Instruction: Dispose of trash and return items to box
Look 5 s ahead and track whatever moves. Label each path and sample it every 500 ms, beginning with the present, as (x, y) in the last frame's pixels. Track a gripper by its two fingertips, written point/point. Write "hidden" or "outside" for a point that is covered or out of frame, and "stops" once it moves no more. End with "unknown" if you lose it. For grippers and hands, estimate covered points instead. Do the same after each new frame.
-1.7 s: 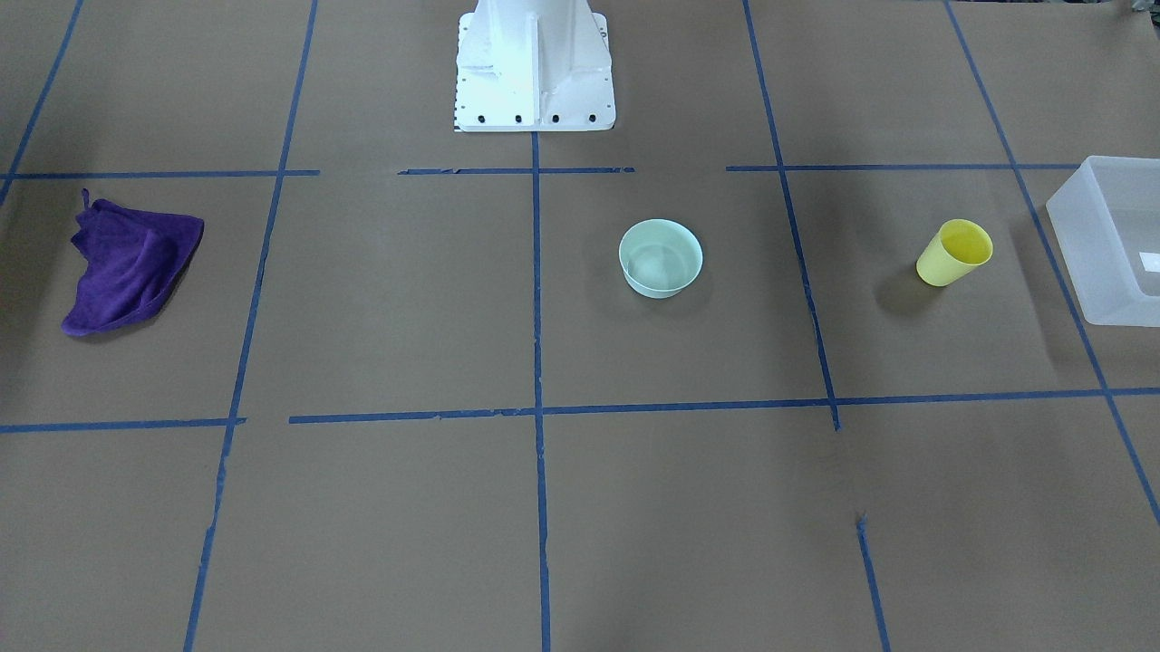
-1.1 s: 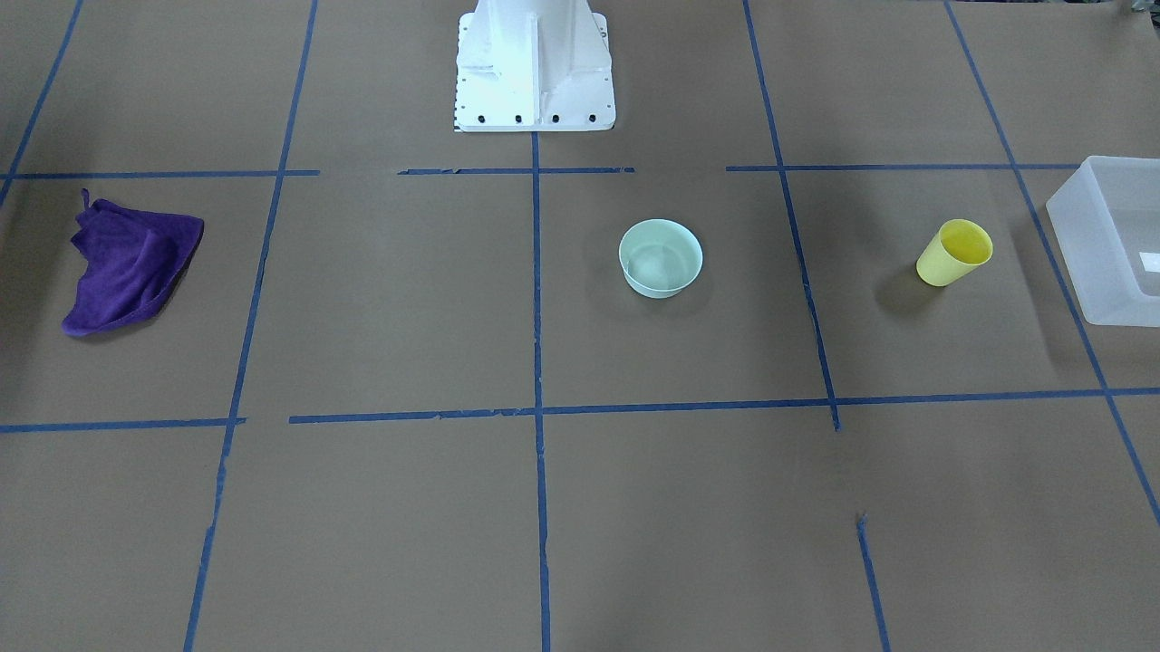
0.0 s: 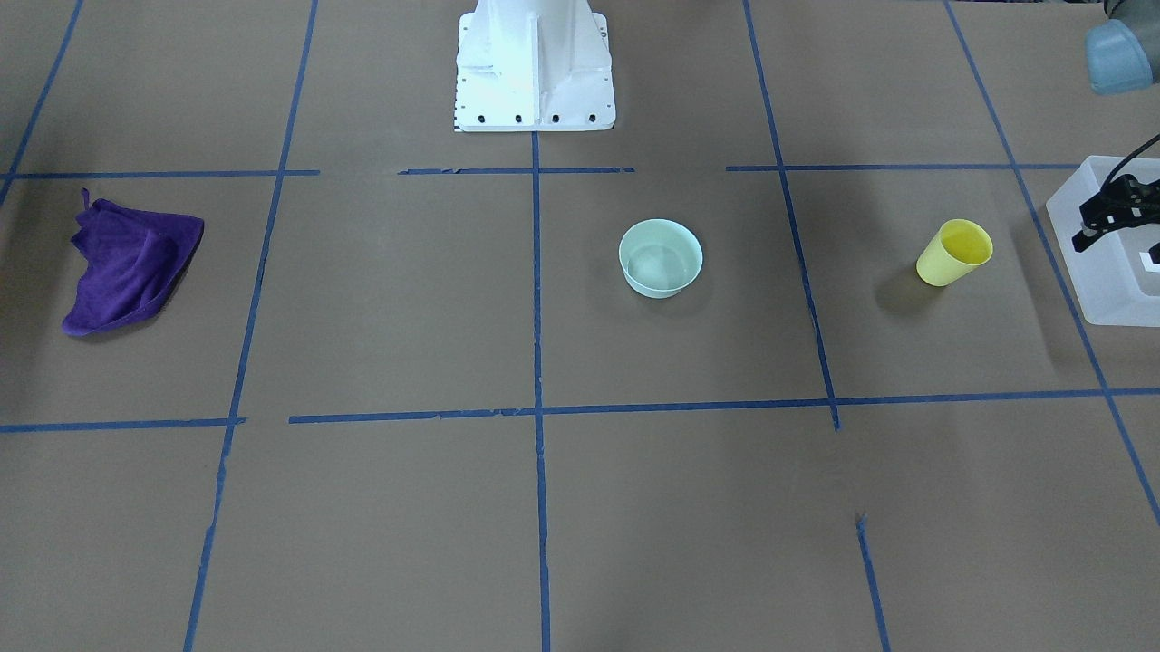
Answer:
yellow cup: (953, 252) (953, 252) (953, 252) (953, 246) (951, 235) (950, 224) (1022, 232) (1117, 246) hidden hidden hidden
robot's left gripper: (1147, 259)/(1077, 247) (1051, 230)/(993, 223) (1013, 240)/(959, 235) (1001, 254)/(964, 251) (976, 256)/(974, 256) (971, 229)/(969, 229) (1016, 223)/(1014, 222) (1147, 248)/(1144, 248) outside outside outside
robot's right gripper: outside outside outside outside outside outside outside (117, 275)/(50, 275) (177, 261)/(112, 265) (184, 250)/(122, 254) (162, 251)/(144, 252)

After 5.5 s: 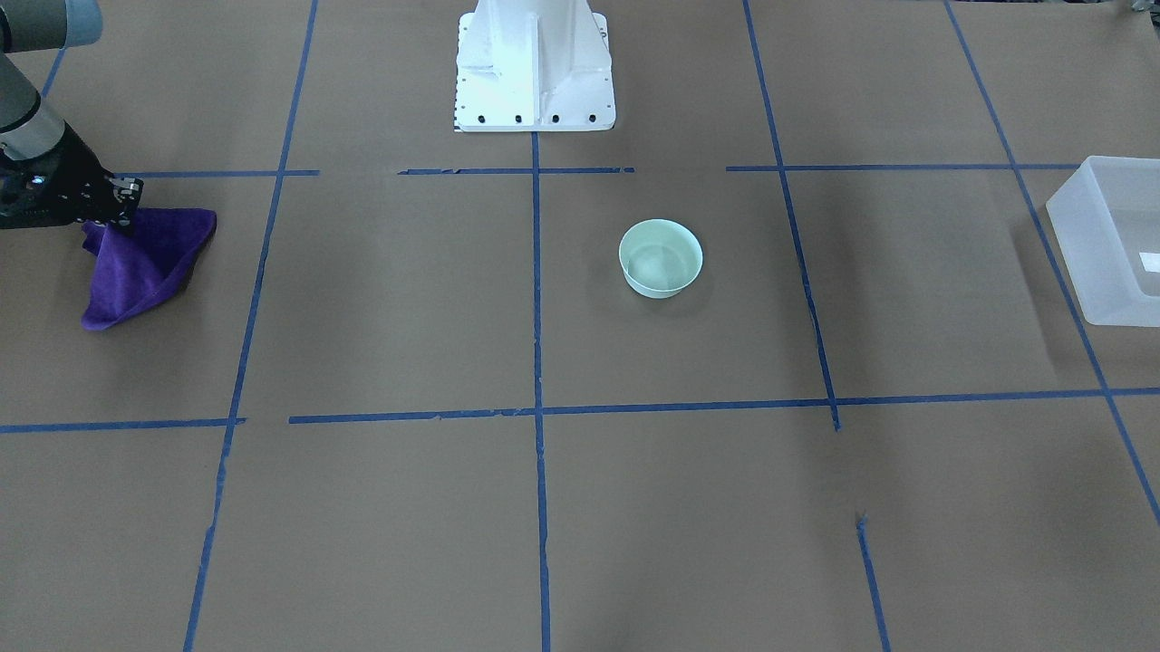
purple cloth: (141, 261) (89, 245) (40, 230) hidden hidden hidden hidden hidden hidden hidden hidden
robot's left gripper: outside outside outside outside outside outside outside/(1148, 226) outside outside outside/(1097, 234) (996, 248)/(935, 236)
robot's right gripper: (132, 234)/(128, 234) (82, 210)/(78, 210) outside outside outside outside outside outside outside outside outside

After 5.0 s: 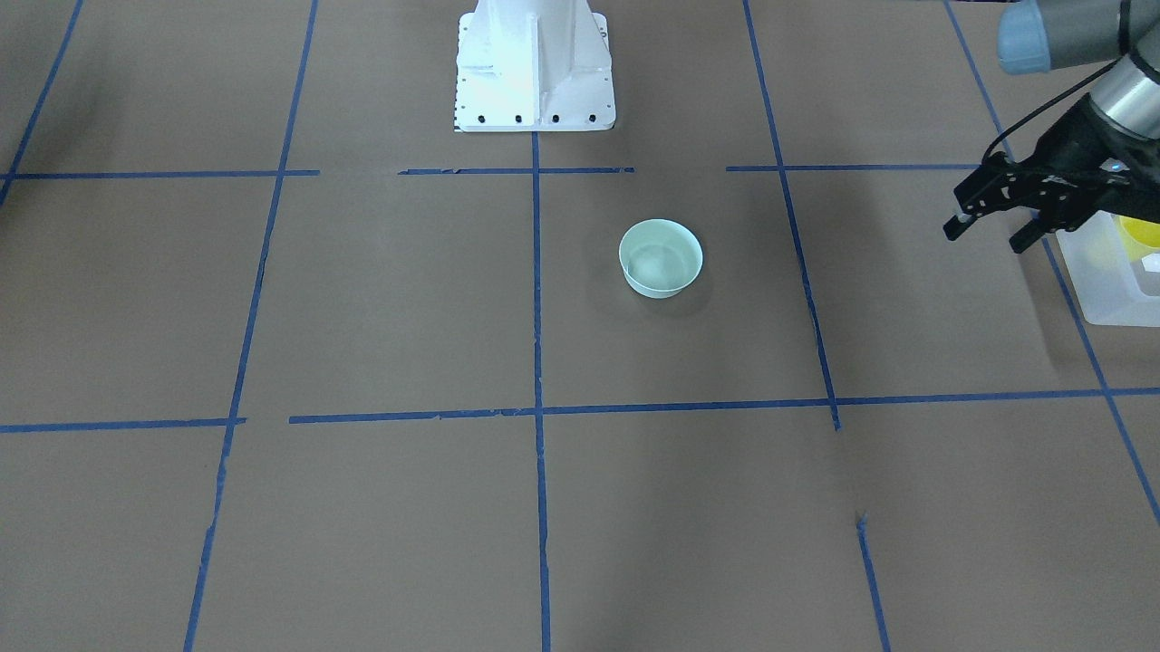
pale green bowl: (660, 257) (660, 257) (660, 257) (660, 258) (662, 258) (664, 259) (674, 248) (729, 248) (860, 267) (991, 286) (1077, 299)
robot's left gripper: (1005, 249)/(944, 236) (875, 244)/(818, 238) (778, 238)/(723, 239) (727, 244)/(673, 250) (723, 255)/(675, 262) (706, 263)/(692, 266) (689, 245)/(687, 246) (743, 248)/(741, 249) (842, 268)/(840, 268) (988, 288)/(985, 288) outside

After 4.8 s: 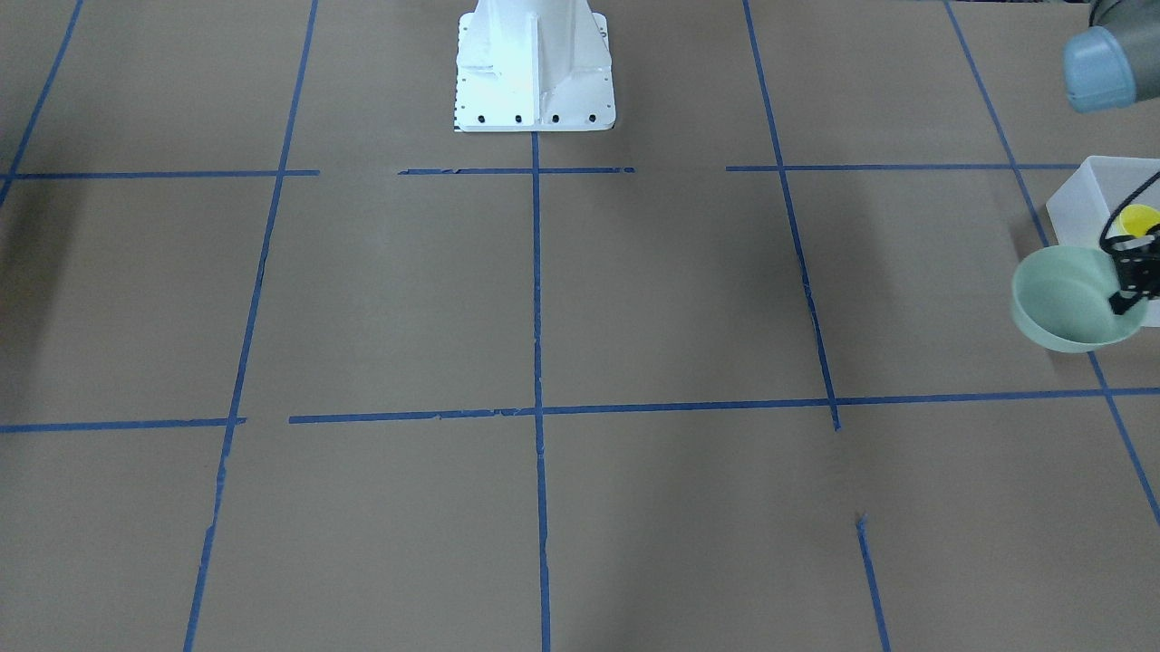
robot's left gripper: (1119, 309)/(1116, 308) outside outside outside outside outside outside outside outside outside outside

